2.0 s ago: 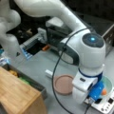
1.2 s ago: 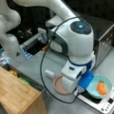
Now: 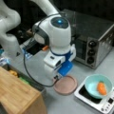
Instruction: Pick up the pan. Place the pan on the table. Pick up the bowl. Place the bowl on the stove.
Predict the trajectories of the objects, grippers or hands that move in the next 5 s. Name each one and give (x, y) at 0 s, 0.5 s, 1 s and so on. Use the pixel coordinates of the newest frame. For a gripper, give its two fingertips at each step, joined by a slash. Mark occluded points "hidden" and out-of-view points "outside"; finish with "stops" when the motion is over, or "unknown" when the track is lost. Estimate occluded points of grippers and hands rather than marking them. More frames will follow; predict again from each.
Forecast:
pink pan with white handle: (64, 84) (64, 84) (64, 84) (64, 84) (64, 84) (64, 84) (64, 84) (64, 84) (64, 83) (64, 82) (64, 79)
gripper: (57, 77)/(66, 68) (52, 76)/(61, 67) (50, 78)/(59, 69) (48, 79)/(58, 71) (47, 79)/(56, 71) (46, 79)/(55, 71) (46, 79)/(55, 71) (47, 78)/(54, 72) (50, 76)/(52, 74) (50, 75)/(52, 73) (49, 71)/(51, 70)

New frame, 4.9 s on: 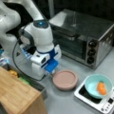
pink pan with white handle: (64, 79) (63, 76) (64, 75) (71, 70) (74, 69) (74, 69) (75, 70) (76, 69) (77, 69) (79, 69) (81, 73)
gripper: (49, 72)/(51, 70) (48, 70)/(50, 68) (49, 69)/(51, 67) (54, 64)/(56, 62) (56, 63)/(58, 61) (56, 63)/(58, 61) (57, 63)/(60, 61) (58, 63)/(60, 61) (58, 63)/(61, 61) (60, 62)/(62, 59) (61, 66)/(64, 63)

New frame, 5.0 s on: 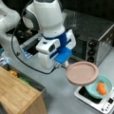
pink pan with white handle: (81, 73) (84, 87) (83, 94) (84, 105) (84, 112) (83, 112) stops
gripper: (61, 66)/(64, 63) (63, 78)/(65, 75) (61, 84)/(64, 81) (63, 97)/(65, 94) (62, 104)/(64, 101) (61, 110)/(63, 107) (61, 112)/(64, 109) outside/(64, 111) outside/(64, 112) outside/(64, 112) outside/(65, 110)

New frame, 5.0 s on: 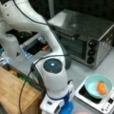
gripper: outside/(65, 110) outside/(67, 107) outside/(68, 106) outside/(68, 104) outside/(69, 101) (61, 112)/(70, 99) (61, 112)/(71, 99) (63, 108)/(73, 94) (65, 97)/(75, 84) (65, 81)/(75, 69) (62, 69)/(72, 58)

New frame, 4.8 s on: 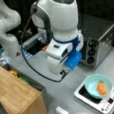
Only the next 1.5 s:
gripper: (63, 73)/(73, 61) (61, 66)/(71, 56) (60, 62)/(70, 52) (59, 60)/(69, 51)

